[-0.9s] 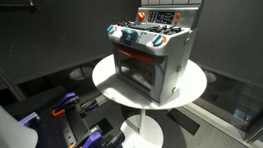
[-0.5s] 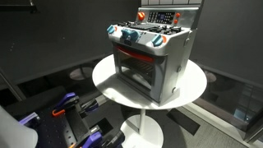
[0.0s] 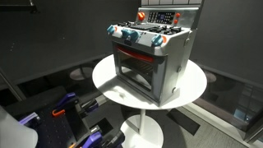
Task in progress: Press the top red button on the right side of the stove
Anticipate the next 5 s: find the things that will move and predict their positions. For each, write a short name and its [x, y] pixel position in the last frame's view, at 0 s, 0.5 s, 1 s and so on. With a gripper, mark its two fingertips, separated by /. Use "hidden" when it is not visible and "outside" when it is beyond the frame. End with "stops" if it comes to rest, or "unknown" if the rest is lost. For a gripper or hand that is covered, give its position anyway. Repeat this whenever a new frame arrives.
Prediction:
black robot gripper: outside outside outside outside [169, 6]/[183, 7] [169, 9]/[183, 10] [172, 12]/[185, 14] [174, 15]/[186, 17] stops

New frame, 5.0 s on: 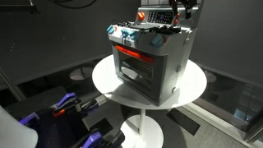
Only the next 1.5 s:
black robot gripper: [175, 16]/[188, 18] [161, 15]/[175, 17] [146, 14]/[163, 15] [132, 13]/[151, 13]

